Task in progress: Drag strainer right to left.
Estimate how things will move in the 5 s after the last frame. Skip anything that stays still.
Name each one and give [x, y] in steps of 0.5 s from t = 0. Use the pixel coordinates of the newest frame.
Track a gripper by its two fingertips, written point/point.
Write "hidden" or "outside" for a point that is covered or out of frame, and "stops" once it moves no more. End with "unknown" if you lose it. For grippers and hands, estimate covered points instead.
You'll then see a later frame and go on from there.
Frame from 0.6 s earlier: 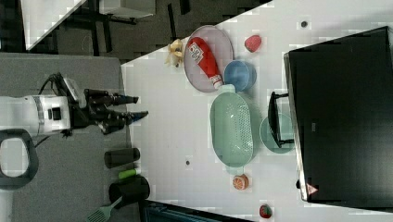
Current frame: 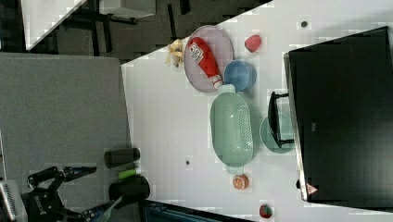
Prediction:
green oval strainer: [233, 129] [233, 129] [233, 129] [233, 129] [233, 129] [226, 130] [214, 133] [203, 133] [193, 133] [182, 133] [172, 135]
black robot gripper: [97, 169]/[115, 202] [153, 149]/[166, 178] [205, 132]/[214, 157] [218, 128]/[224, 153] [230, 125]/[234, 150] [229, 125]/[232, 148] [215, 127]/[218, 150] [204, 126]/[206, 148] [193, 125]/[195, 146] [183, 127]/[184, 147] [173, 129]/[175, 149]

